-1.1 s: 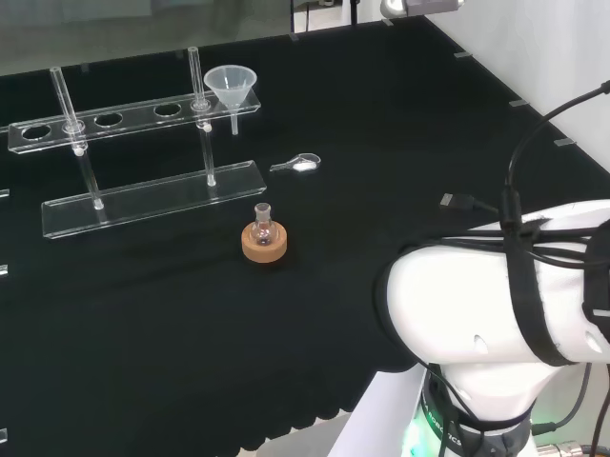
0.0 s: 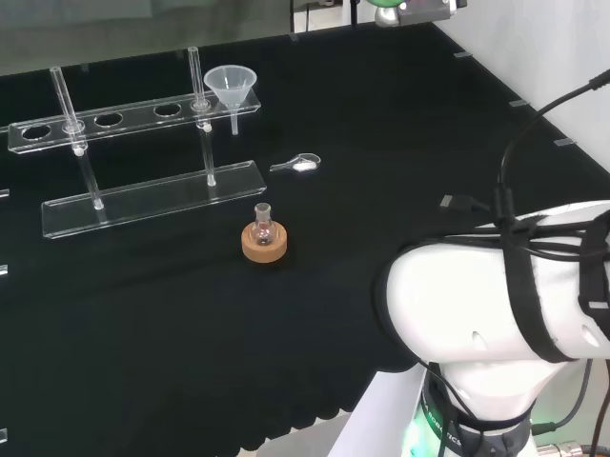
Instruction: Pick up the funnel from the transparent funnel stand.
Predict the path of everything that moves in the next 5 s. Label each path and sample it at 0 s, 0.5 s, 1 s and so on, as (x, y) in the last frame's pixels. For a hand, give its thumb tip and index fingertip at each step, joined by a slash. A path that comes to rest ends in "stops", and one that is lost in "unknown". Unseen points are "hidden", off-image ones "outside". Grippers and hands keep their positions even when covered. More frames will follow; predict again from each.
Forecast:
five-fingered robot hand: outside outside outside outside (224, 28)/(227, 4) (213, 54)/(218, 19) (209, 80)/(216, 43) (209, 90)/(218, 57) (210, 95)/(219, 65) (213, 99)/(222, 69) (216, 101)/(224, 70)

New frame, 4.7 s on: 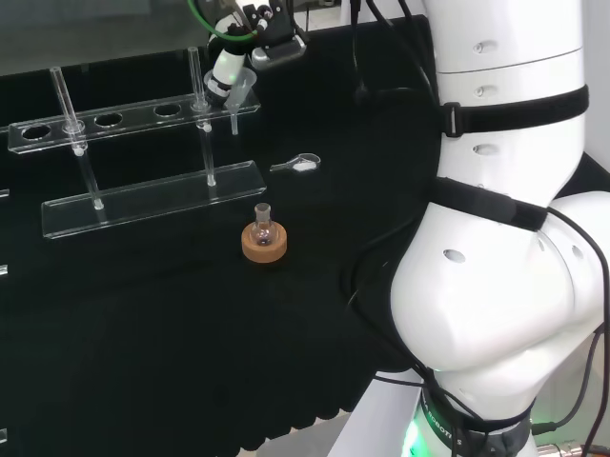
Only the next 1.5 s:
robot's hand: (215, 76) (218, 80) (224, 89) (227, 84)

